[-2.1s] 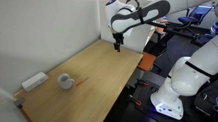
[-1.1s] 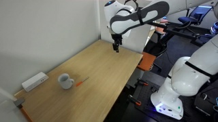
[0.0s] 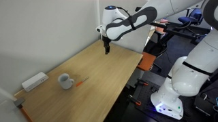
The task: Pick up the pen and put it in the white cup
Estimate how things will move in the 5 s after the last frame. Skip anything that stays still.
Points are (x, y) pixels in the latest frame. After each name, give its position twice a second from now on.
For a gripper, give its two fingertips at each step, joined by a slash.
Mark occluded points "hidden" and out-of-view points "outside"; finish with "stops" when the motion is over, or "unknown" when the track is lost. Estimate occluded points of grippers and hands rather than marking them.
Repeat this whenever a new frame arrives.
gripper: (105, 47)/(106, 54) (99, 50)/(103, 57) (94, 55)/(100, 60) (89, 59)/(97, 64) (86, 62)/(94, 66) (85, 62)/(94, 66) (83, 64)/(91, 69) (83, 67)/(90, 72) (82, 71)/(88, 76) (81, 72)/(87, 77) (82, 73)/(88, 78)

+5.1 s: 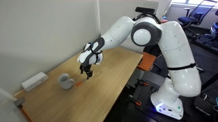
orange and gray pen: (82, 81) (82, 81) (82, 81) (82, 80) (79, 75) (77, 72) (72, 72) (67, 72) (60, 72) (56, 72) (53, 74)
gripper: (82, 74)/(88, 79) (82, 75)/(88, 80) (83, 77)/(86, 80) (84, 78)/(84, 78) (80, 74)/(81, 75) (79, 70)/(79, 71) (77, 70)/(78, 71) (69, 71)/(70, 72) (62, 71)/(63, 71) (59, 71)/(60, 72) (56, 74)/(57, 74)

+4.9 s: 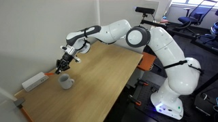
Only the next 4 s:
orange and gray pen: (54, 74) (51, 74) (50, 72) (53, 73) (60, 76) (67, 79) stops
gripper: (56, 73)/(57, 74) (53, 73)/(54, 74) (52, 73)/(53, 73) (55, 71)/(56, 72) (58, 72)/(59, 73) (58, 71)/(63, 74) (54, 70)/(61, 75) (50, 70)/(57, 76) (51, 70)/(58, 76)

